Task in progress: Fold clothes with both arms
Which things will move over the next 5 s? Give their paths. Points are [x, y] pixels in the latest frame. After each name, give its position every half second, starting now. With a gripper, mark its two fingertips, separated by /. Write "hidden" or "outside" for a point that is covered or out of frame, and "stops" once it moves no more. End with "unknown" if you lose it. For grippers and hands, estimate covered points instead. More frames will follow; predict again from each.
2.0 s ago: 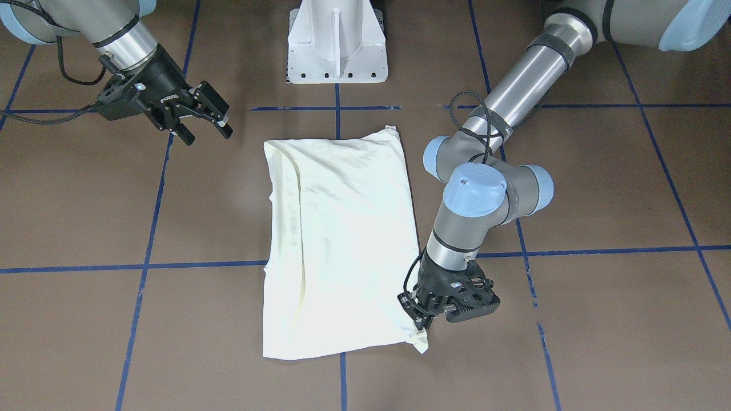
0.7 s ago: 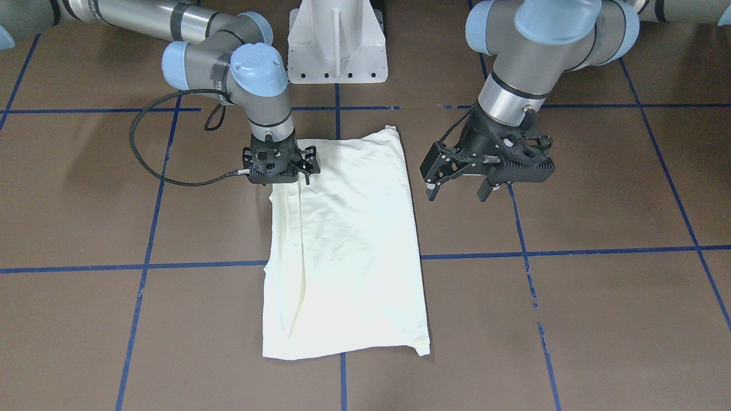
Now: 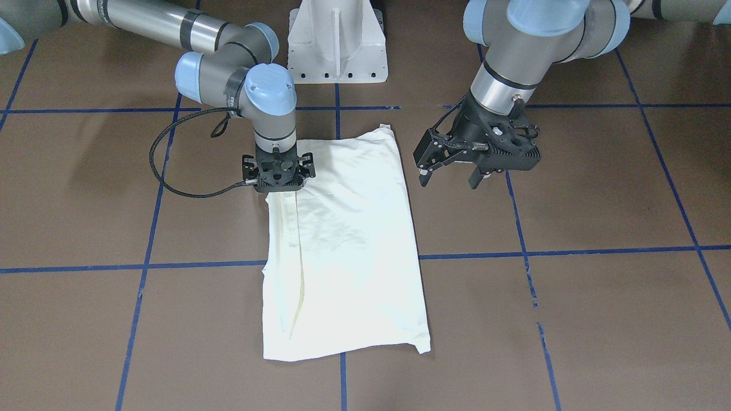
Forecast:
robot's left gripper: [469, 189]/[422, 186] [467, 189]/[421, 186] [463, 188]/[417, 185] [458, 185]/[412, 182] [452, 182]/[407, 178] [423, 159]/[384, 162] [392, 135]/[363, 144] [398, 135]/[372, 144] [396, 135]/[376, 143] [389, 140]/[381, 143] [384, 137]/[381, 137]
robot's right gripper: [302, 184]/[264, 186] [298, 187]/[259, 189] [293, 190]/[253, 193] [279, 199]/[239, 202] [248, 213]/[205, 217] [266, 191]/[221, 199] [277, 166]/[232, 176] stops

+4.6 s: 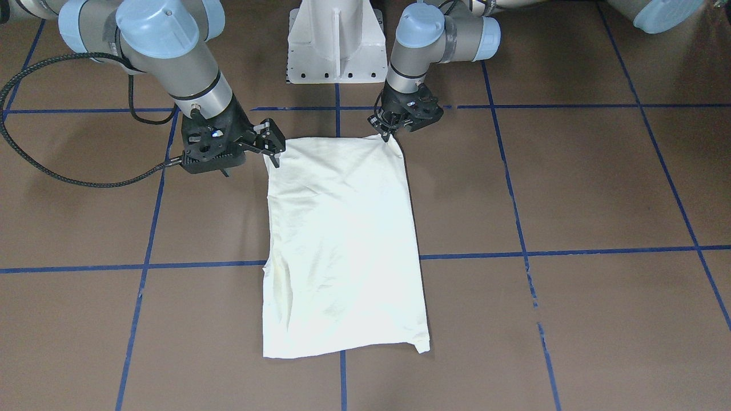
white shirt: [342, 247] [342, 244] [343, 242] [343, 242] [343, 242] [343, 242] [343, 242] [343, 242] [343, 238] [344, 232] [341, 217]
robot's left gripper: [387, 141]/[384, 142] [383, 134]/[380, 135] [380, 128]/[377, 129] [379, 128]/[377, 129] [379, 129]/[376, 129] [380, 129]/[377, 130] [380, 129]/[377, 130] [379, 129]/[376, 129] [378, 129]/[375, 129] [376, 123]/[373, 123] [371, 90]/[369, 90]
robot's right gripper: [278, 165]/[232, 174] [284, 161]/[240, 166] [303, 152]/[267, 143] [298, 145]/[268, 131] [295, 148]/[266, 134] [300, 155]/[270, 141] [301, 157]/[271, 143] [298, 157]/[275, 146] [292, 155]/[290, 154] [295, 152]/[293, 151] [298, 108]/[296, 107]

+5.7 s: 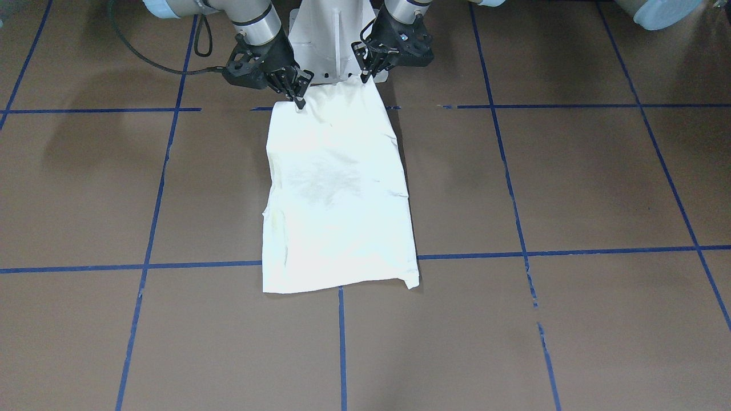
white shirt: [337, 192] [338, 208] [338, 224] [339, 240] [339, 240] [339, 240] [339, 240] [339, 240] [342, 228] [345, 215] [346, 209]
robot's left gripper: [365, 94]/[363, 94] [378, 172]/[375, 173] [394, 228]/[390, 229] [413, 270]/[387, 279] [441, 268]/[404, 275] [425, 241]/[392, 245] [407, 231]/[378, 232] [389, 213]/[360, 211] [393, 177]/[367, 171] [373, 149]/[348, 142] [380, 141]/[355, 133]
robot's right gripper: [301, 113]/[300, 113] [291, 175]/[289, 174] [297, 242]/[295, 242] [301, 269]/[283, 258] [280, 290]/[244, 270] [247, 305]/[207, 288] [231, 308]/[190, 293] [227, 309]/[187, 293] [226, 308]/[186, 291] [218, 309]/[178, 293] [213, 310]/[172, 294]

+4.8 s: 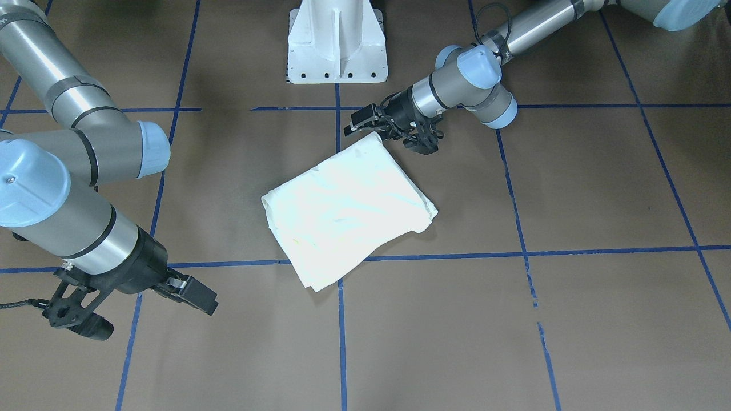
robot's left gripper: [370, 144]/[344, 136] [405, 152]/[380, 143] [532, 198]/[504, 184] outside/[714, 238] outside outside outside outside outside outside outside
robot's right gripper: [215, 310]/[174, 294] [211, 309]/[170, 294] [150, 303]/[104, 293] [2, 274]/outside outside outside outside outside stops

